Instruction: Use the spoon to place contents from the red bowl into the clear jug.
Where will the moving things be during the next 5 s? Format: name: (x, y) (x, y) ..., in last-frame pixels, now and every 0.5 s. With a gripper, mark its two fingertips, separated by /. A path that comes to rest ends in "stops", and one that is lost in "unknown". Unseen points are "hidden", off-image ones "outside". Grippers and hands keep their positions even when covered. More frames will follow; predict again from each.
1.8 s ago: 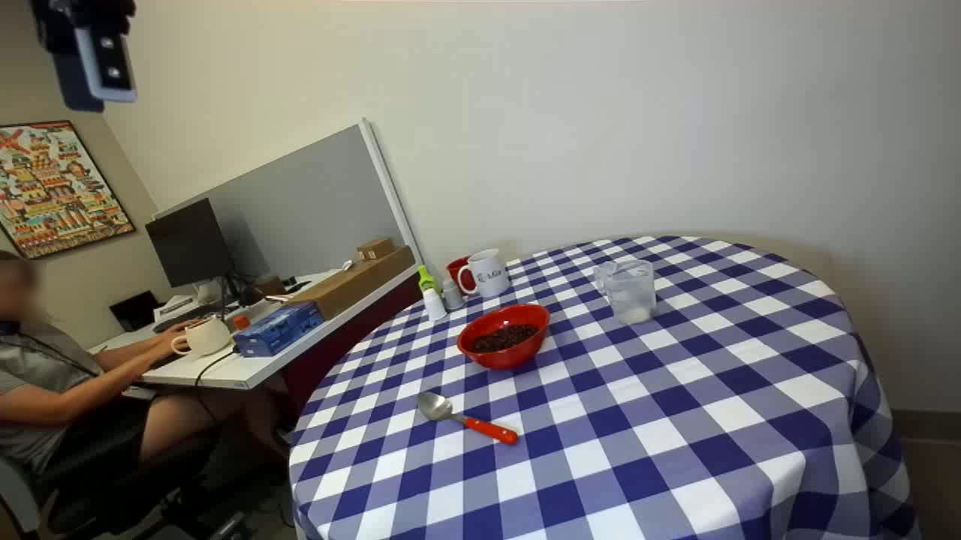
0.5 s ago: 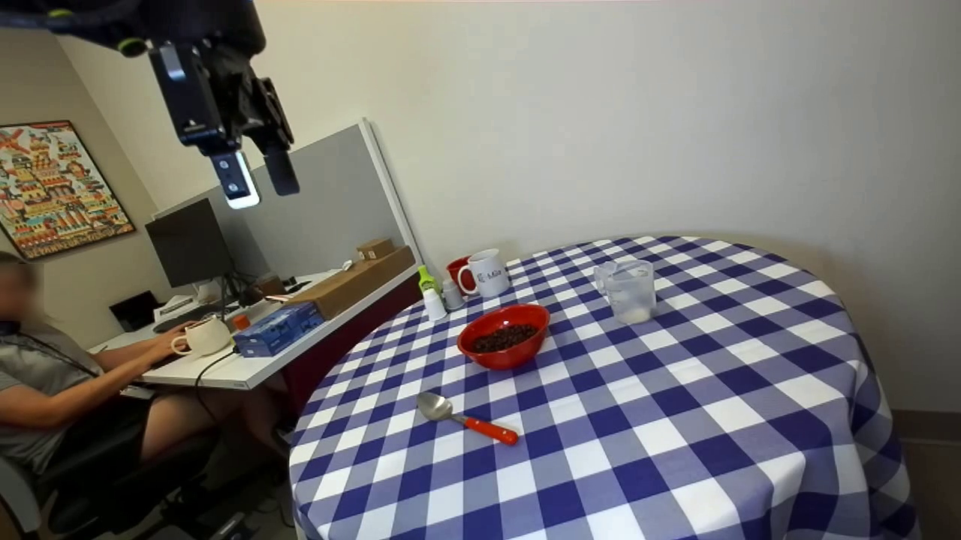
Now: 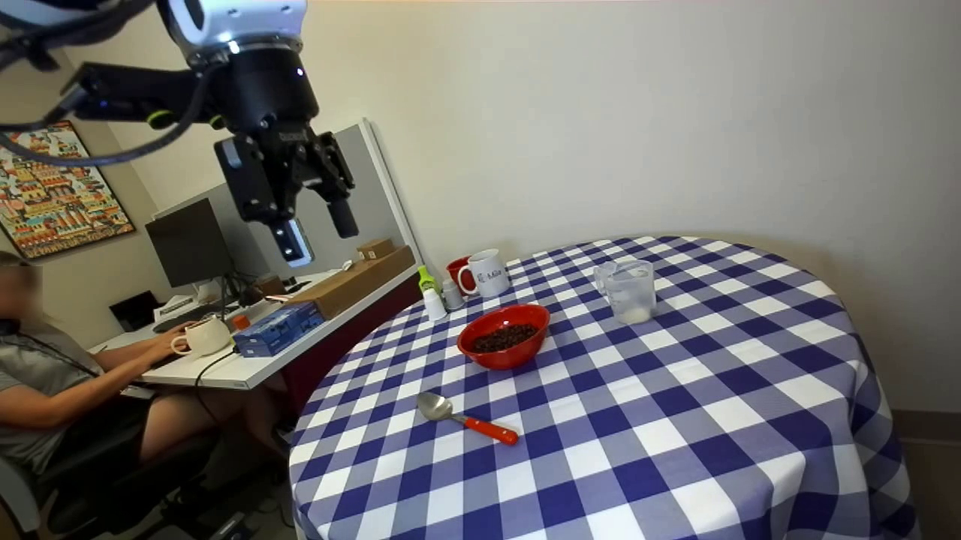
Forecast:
red-handled spoon: (466, 420) (466, 420) (466, 420) (466, 420) (466, 420) (466, 420) (466, 420) (465, 422) (466, 408) (466, 361) (487, 308)
gripper: (309, 260)/(352, 235) (383, 309)/(425, 273) (424, 372)/(468, 331) (454, 388)/(486, 348) (463, 409)/(491, 369) (478, 440)/(504, 397) (490, 454)/(508, 423) (503, 433)/(508, 423) (506, 423)/(511, 414) (510, 359)/(513, 351) (535, 291)/(536, 285)

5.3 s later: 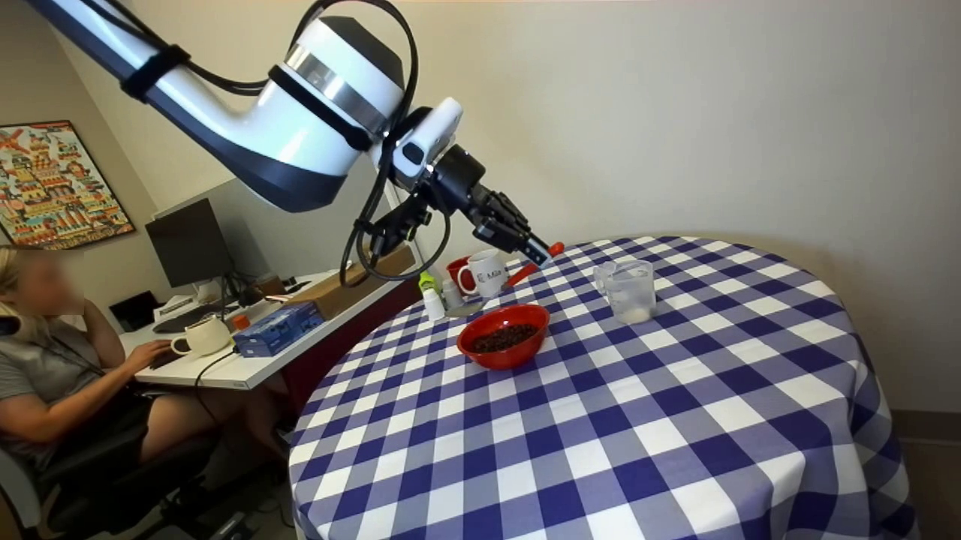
red-handled spoon: (509, 282) (517, 272) (523, 284) (533, 289) (540, 294) (545, 301) (546, 311) (546, 322) (544, 327) (539, 314) (538, 314)
gripper: (547, 261)/(547, 255) (544, 229)/(544, 226) (545, 247)/(545, 243) (557, 249)/(556, 245) (570, 248)/(568, 245) (552, 266)/(551, 263) (545, 286)/(544, 282) (564, 306)/(564, 301) (569, 305)/(568, 300) (565, 287)/(565, 282) (563, 288)/(563, 283)

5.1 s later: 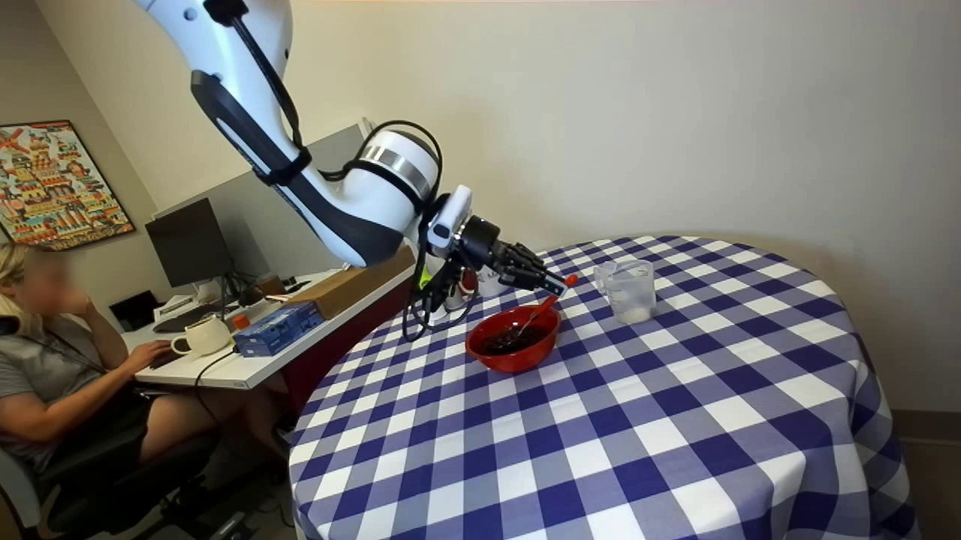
red-handled spoon: (538, 314) (542, 316) (542, 315) (539, 305) (542, 285) (553, 265) (566, 246) (579, 227) (614, 214) (654, 202) (664, 211)
spoonful of dark beans: (508, 342) (508, 341) (506, 336) (503, 322) (504, 302) (513, 282) (525, 263) (537, 244) (569, 232) (607, 222) (617, 231)
gripper: (564, 290)/(564, 285) (575, 297)/(576, 292) (576, 298)/(577, 293) (573, 288)/(575, 282) (578, 269)/(579, 264) (593, 242)/(594, 238) (613, 218)/(614, 214) (621, 206)/(622, 202) (657, 183)/(657, 180) (706, 173)/(705, 170) (712, 189)/(710, 187)

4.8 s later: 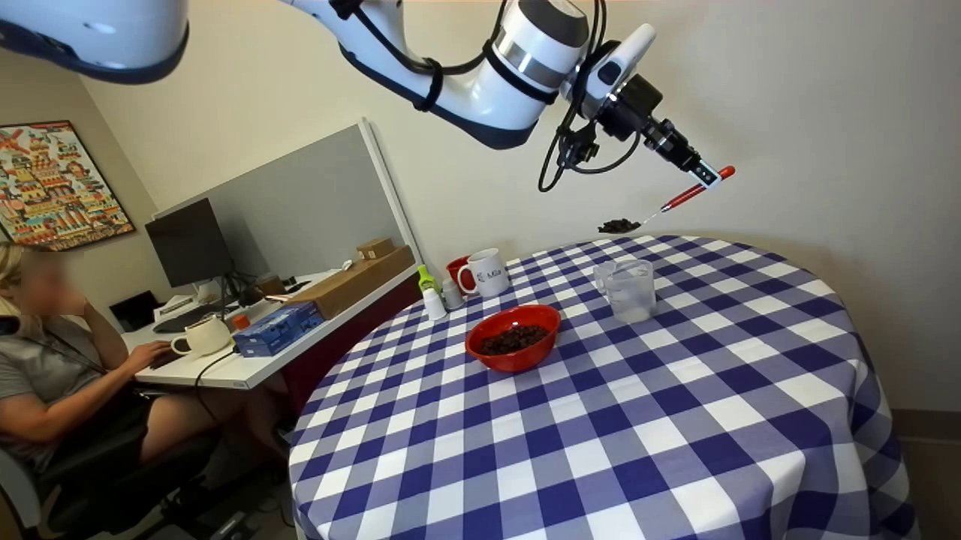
red-handled spoon: (667, 206) (661, 218) (661, 220) (663, 223) (664, 224) (666, 222) (668, 222) (668, 226) stops
spoonful of dark beans: (619, 226) (616, 237) (619, 241) (621, 244) (622, 245) (625, 245) (628, 245) (629, 251) (627, 260) (627, 263) (630, 283)
gripper: (715, 183)/(713, 180) (702, 195)/(701, 193) (702, 196)/(701, 195) (706, 199)/(705, 197) (704, 197)/(702, 196) (708, 193)/(705, 192) (709, 190)/(706, 190) (710, 192)/(707, 192) (702, 201)/(700, 201) stops

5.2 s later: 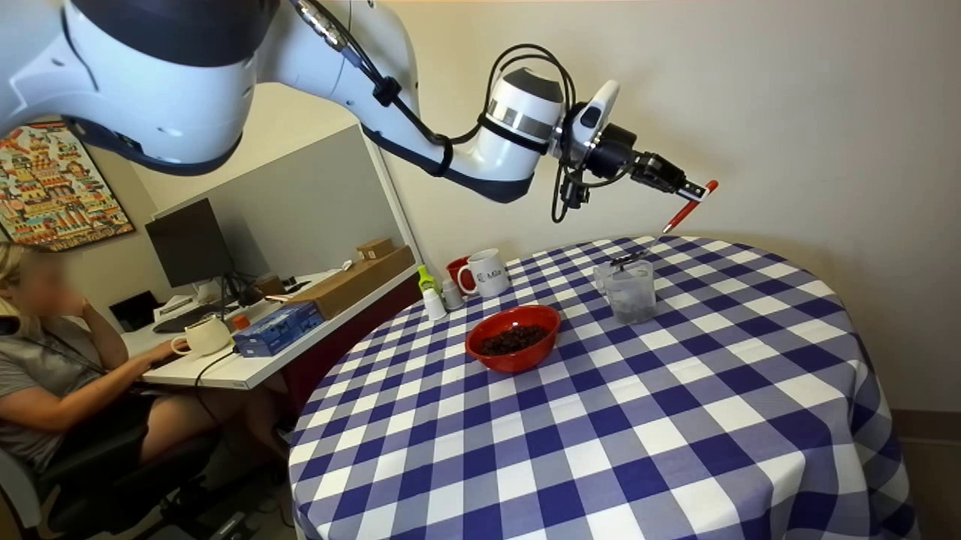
red-handled spoon: (665, 229) (662, 231) (660, 231) (659, 230) (656, 229) (651, 228) (640, 231) (640, 226) (639, 211) (610, 185) (579, 168)
spoonful of dark beans: (631, 293) (634, 309) stops
gripper: (703, 194)/(700, 196) (701, 197)/(697, 199) (697, 194)/(693, 197) (701, 196)/(697, 199) (696, 190)/(693, 194) (693, 189)/(690, 194) (683, 196)/(681, 201) (683, 193)/(681, 198) (685, 179)/(683, 183) (651, 148)/(648, 150) (623, 143)/(620, 145)

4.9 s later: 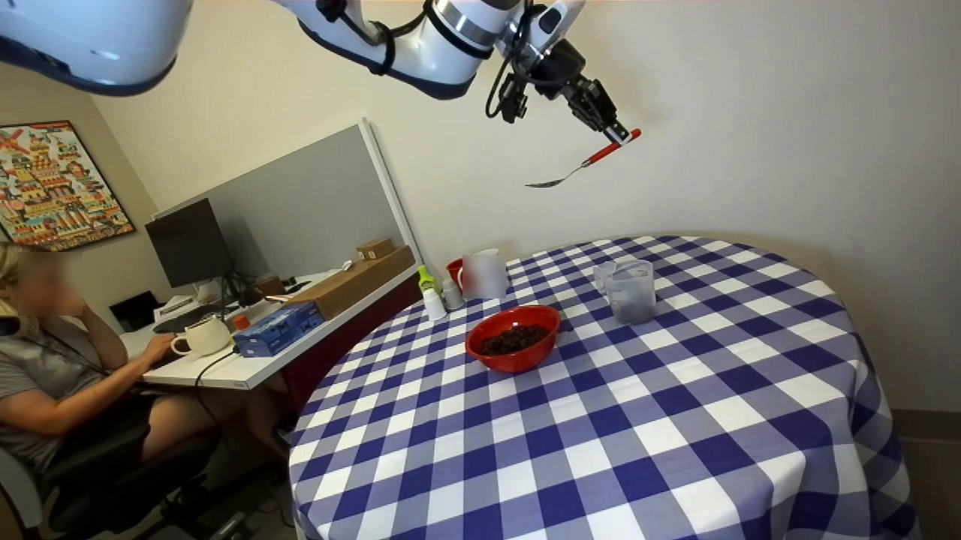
red-handled spoon: (584, 165) (565, 176) (554, 204) (571, 301) (530, 478) (517, 531) (507, 482) (497, 429) (503, 411) (513, 423) (517, 440)
gripper: (628, 140)/(625, 142) (612, 156)/(610, 158) (607, 186)/(605, 187) (636, 274)/(634, 272) (605, 474)/(607, 462) outside/(597, 524) (576, 487)/(580, 470) (554, 436)/(560, 423) (555, 413)/(560, 402) (567, 424)/(571, 414) (556, 439)/(564, 415)

